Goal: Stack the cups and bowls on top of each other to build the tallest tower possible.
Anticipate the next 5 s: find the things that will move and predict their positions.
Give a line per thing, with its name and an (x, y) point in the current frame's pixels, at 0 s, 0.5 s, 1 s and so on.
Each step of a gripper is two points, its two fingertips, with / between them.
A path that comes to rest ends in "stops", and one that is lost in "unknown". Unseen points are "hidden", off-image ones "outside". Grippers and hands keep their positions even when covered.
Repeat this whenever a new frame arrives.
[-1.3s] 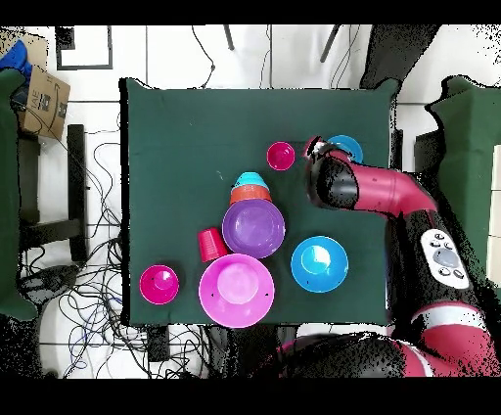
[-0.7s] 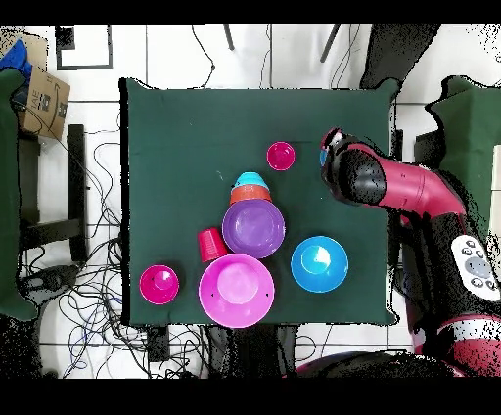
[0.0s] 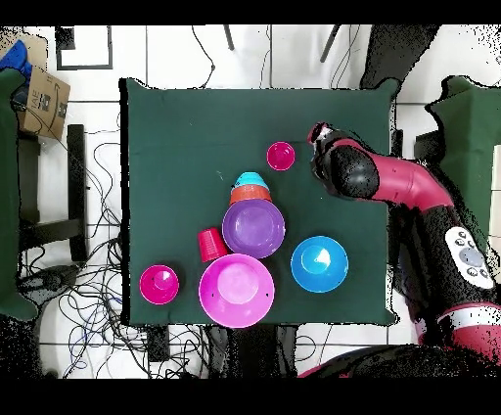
small blue bowl: hidden (343, 153) (342, 155) (343, 155) (345, 155) (345, 155) (345, 155) (345, 155) (340, 158) (330, 161) (337, 132)
gripper: (323, 124)/(336, 132) (310, 127)/(324, 133) (300, 135)/(313, 141) (302, 146)/(315, 152) (312, 146)/(326, 152) (324, 150)/(338, 156) (324, 154)/(337, 160) (315, 158)/(327, 165) (308, 163)/(320, 169) (312, 166)/(323, 172) (333, 166)/(345, 173)

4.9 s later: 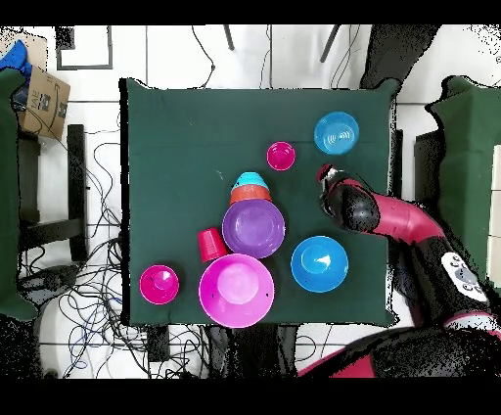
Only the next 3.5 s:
gripper: (331, 166)/(342, 173) (342, 164)/(354, 171) (335, 155)/(347, 163) (326, 150)/(337, 158) (316, 151)/(328, 159) (312, 151)/(323, 157) (316, 148)/(328, 154) (315, 149)/(327, 153)

